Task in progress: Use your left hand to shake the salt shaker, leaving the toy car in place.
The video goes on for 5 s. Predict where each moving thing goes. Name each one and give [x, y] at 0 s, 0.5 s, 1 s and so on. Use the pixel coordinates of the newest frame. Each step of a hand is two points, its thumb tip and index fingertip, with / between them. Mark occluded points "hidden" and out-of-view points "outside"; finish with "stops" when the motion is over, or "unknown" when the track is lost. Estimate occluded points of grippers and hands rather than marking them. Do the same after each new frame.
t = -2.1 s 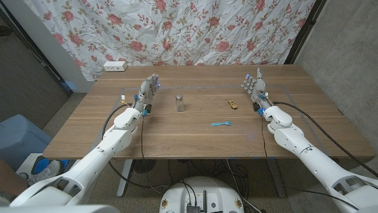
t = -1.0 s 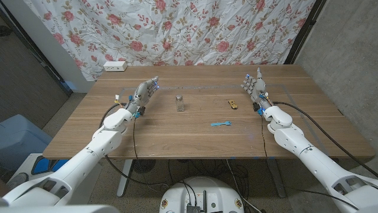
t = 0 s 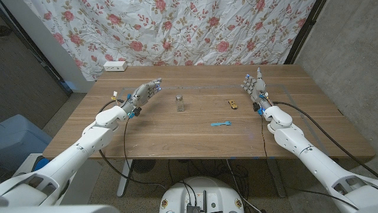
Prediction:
left robot hand: [160, 82]/[161, 79] [162, 86]/[164, 80] [166, 91]/[167, 82] [169, 95]/[170, 83] [172, 99]/[173, 86] [176, 103]/[176, 90] [178, 105]/[179, 93] [180, 106]/[180, 96] [180, 106]/[181, 97] stops

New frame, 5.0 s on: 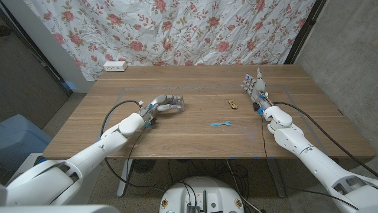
glass salt shaker: [180, 104] [180, 101] [180, 98] [178, 94] [178, 90] [178, 87] [180, 85] [181, 83] stops
left robot hand: [181, 107]/[181, 99] [180, 104]/[181, 97] [180, 102]/[181, 94] [179, 98]/[180, 91] [179, 94]/[180, 87] [179, 91]/[180, 84] [180, 89]/[181, 81] [180, 87]/[182, 79] [180, 87]/[184, 78] stops

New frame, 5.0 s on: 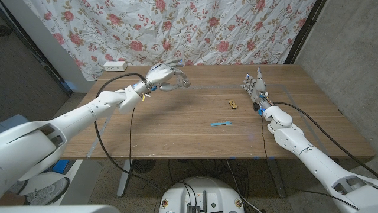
glass salt shaker: [183, 83] [184, 84] [185, 87] [185, 91] [185, 93] [185, 96] [185, 100] [186, 103] [185, 100] [183, 95] [181, 89]
left robot hand: [181, 86]/[185, 78] [182, 86]/[187, 79] [183, 89]/[188, 82] [184, 91]/[188, 85] [183, 94]/[188, 89] [183, 97]/[188, 92] [183, 100]/[189, 96] [184, 103]/[190, 99] [183, 101]/[189, 96] [182, 95]/[187, 91] [180, 89]/[185, 85]

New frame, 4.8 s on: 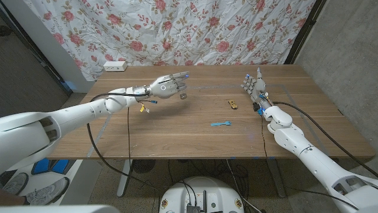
glass salt shaker: [182, 91] [181, 85] [182, 86] [184, 92] [185, 97] [185, 100] [185, 99] [183, 93] [181, 87] stops
left robot hand: [180, 92]/[186, 88] [179, 86]/[184, 81] [180, 88]/[185, 83] [182, 92]/[188, 88] [183, 98]/[189, 93] [183, 101]/[190, 96] [183, 100]/[189, 95] [181, 94]/[187, 90] [180, 88]/[185, 83] [179, 86]/[185, 80] [178, 85]/[184, 78]

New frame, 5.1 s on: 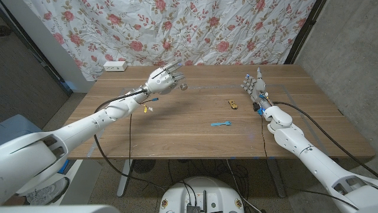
glass salt shaker: [181, 84] [180, 81] [177, 79] [176, 78] [175, 79] [174, 80] [173, 83] [172, 85] [171, 88] [174, 90] [178, 92]
left robot hand: [178, 85]/[184, 78] [177, 83]/[181, 75] [175, 82]/[179, 74] [174, 81]/[176, 74] [174, 83]/[174, 75] [174, 84]/[173, 76] [173, 87]/[173, 79] [173, 89]/[172, 82] [172, 92]/[171, 85] [175, 93]/[174, 87] [178, 95]/[177, 89]

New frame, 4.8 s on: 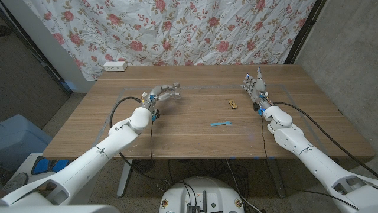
glass salt shaker: [177, 91] [180, 93] [181, 96] [182, 98] [182, 101] stops
left robot hand: [177, 94]/[176, 88] [180, 96]/[179, 91] [181, 98]/[180, 93] [182, 101]/[181, 95] [182, 103]/[181, 97] [183, 105]/[181, 99] [182, 106]/[180, 99] [182, 106]/[180, 98] [181, 106]/[178, 97] [181, 103]/[177, 93] [180, 100]/[175, 89]

